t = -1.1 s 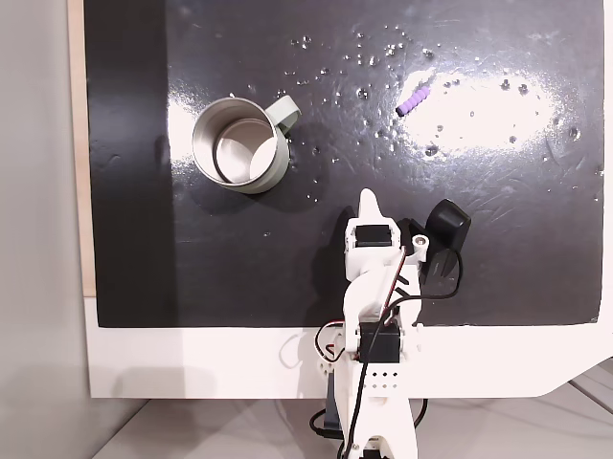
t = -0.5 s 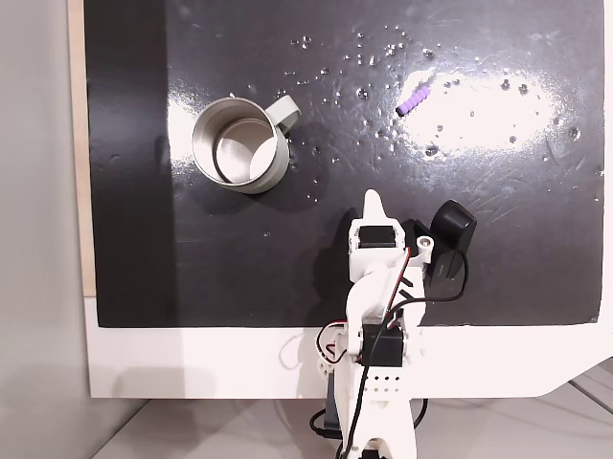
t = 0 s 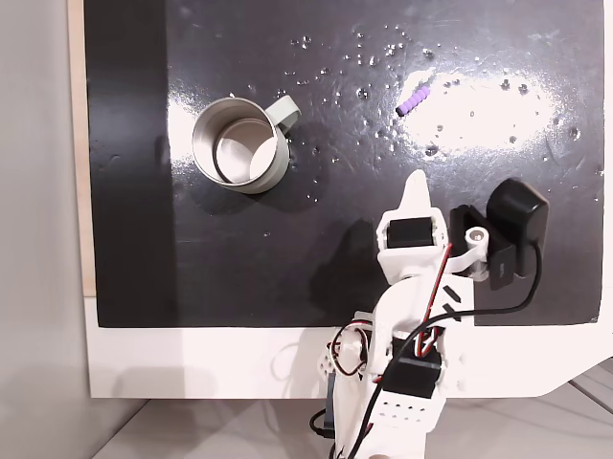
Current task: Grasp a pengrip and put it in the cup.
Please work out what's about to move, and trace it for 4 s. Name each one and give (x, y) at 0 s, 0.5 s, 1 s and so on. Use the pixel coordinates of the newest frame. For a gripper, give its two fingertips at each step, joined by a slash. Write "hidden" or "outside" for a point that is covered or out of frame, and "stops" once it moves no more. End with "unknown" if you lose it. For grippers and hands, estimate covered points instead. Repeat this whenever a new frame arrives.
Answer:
gripper: (418, 183)/(418, 183) (446, 132)/(446, 132) (402, 125)/(401, 122) (388, 128)/(380, 114) (423, 116)/(410, 94) (420, 113)/(420, 112) (423, 91)/(423, 90) (314, 127)/(313, 126) (217, 161)/(216, 161)

